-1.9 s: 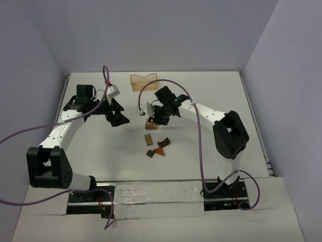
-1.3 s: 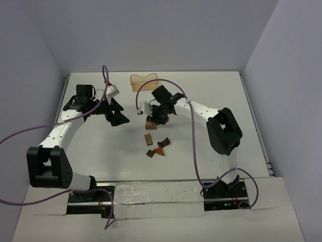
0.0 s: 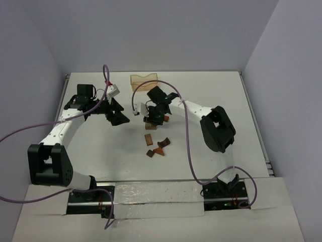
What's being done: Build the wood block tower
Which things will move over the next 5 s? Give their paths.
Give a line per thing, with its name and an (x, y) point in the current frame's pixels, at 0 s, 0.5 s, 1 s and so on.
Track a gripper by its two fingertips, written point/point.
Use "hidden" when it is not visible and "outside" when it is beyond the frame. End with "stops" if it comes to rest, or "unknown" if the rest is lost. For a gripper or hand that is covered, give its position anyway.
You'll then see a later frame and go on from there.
robot's left gripper: (124, 109)/(130, 120) (124, 109)/(130, 120) (124, 110)/(130, 120) (124, 110)/(130, 120) (124, 109)/(130, 120) (123, 108)/(129, 119) (137, 123)/(136, 134) (152, 137)/(146, 144) (152, 141)/(143, 149) (152, 139)/(144, 144) (150, 140)/(146, 144)
robot's right gripper: (154, 125)/(154, 120) (153, 125)/(153, 119) (153, 125)/(153, 120) (153, 126)/(152, 120) (152, 130)/(152, 116) (148, 121)/(151, 104) (175, 115)/(183, 101) (193, 115)/(204, 104) (194, 117)/(204, 107) (194, 119)/(203, 109) (194, 121)/(203, 111)

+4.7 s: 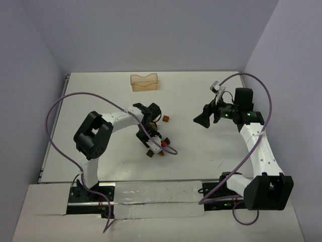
robot's left gripper: (151, 139)/(145, 143) (152, 138)/(149, 142) (150, 116)/(149, 121) (149, 118)/(149, 122) (151, 117)/(151, 121) (150, 118)/(150, 122) (149, 114)/(150, 119) (150, 116)/(150, 120) stops

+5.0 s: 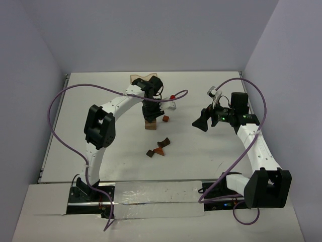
robot's left gripper: (150, 118)/(151, 123) (150, 119)/(151, 123) (150, 119)/(151, 124) (150, 113)/(151, 126) (132, 89)/(137, 105) (98, 89)/(109, 98) (104, 97)/(111, 108) (103, 99)/(111, 110) (104, 99)/(113, 111) (106, 100)/(115, 112) (106, 101)/(115, 113)
robot's right gripper: (192, 124)/(201, 114) (192, 124)/(201, 114) (192, 124)/(201, 114) (191, 124)/(200, 114) (184, 131)/(191, 118) (171, 144)/(174, 130) (168, 142)/(168, 129) (168, 144)/(166, 132) (167, 143)/(165, 136) (168, 144)/(163, 130) (168, 145)/(161, 134)

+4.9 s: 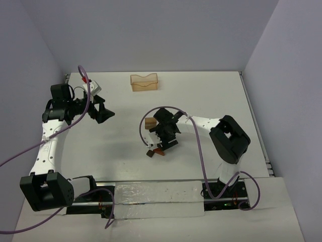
dark brown arch block: (164, 143) (163, 146) (161, 152) (161, 156) (164, 145) (165, 142) (161, 148) (159, 152) (158, 153) stops
orange triangular block: (159, 151) (159, 152) (159, 156) (158, 158) stops
robot's left gripper: (106, 101)/(115, 113) (105, 101)/(115, 113) (108, 104)/(117, 118) (125, 111)/(130, 129) (137, 115)/(138, 135) (157, 141)/(152, 149) (160, 151)/(155, 152) (160, 154)/(154, 154) stops
robot's right gripper: (168, 145)/(161, 133) (166, 142)/(162, 136) (167, 148)/(165, 142) (166, 160)/(164, 155) (169, 154)/(168, 151) (170, 148)/(168, 146) (167, 153)/(165, 152) (165, 157)/(163, 156) (164, 158)/(162, 157) stops

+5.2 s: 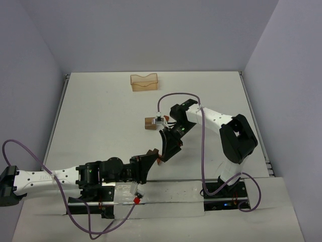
dark brown arch block: (158, 155) (160, 157) (171, 131) (169, 119) (153, 123) (151, 120) stops
robot's left gripper: (158, 155)/(155, 155) (158, 156)/(155, 157) (175, 143)/(172, 149) (158, 111)/(158, 117) (149, 122)/(149, 128) (150, 118)/(150, 123) (149, 113)/(149, 118) stops
robot's right gripper: (164, 160)/(162, 158) (168, 135)/(164, 128) (189, 107)/(191, 98) (191, 110)/(198, 100) (191, 113)/(199, 104) (191, 114)/(199, 105) (188, 115)/(196, 107) (187, 116)/(195, 107) stops

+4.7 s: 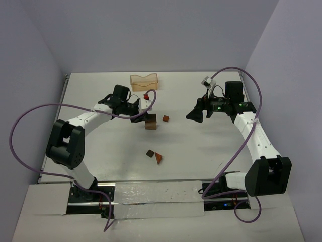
small dark brown cube: (150, 153) (150, 153) (150, 153) (150, 153) (150, 153) (150, 153) (150, 153) (150, 153) (150, 153) hidden (145, 115)
robot's left gripper: (148, 115)/(148, 120) (148, 115)/(148, 120) (148, 114)/(149, 122) (148, 112)/(149, 124) (136, 92)/(141, 108) (137, 124)/(137, 140) (147, 143)/(144, 152) (152, 147)/(149, 157) (152, 149)/(150, 155) (149, 141)/(148, 146) (144, 111)/(144, 116)

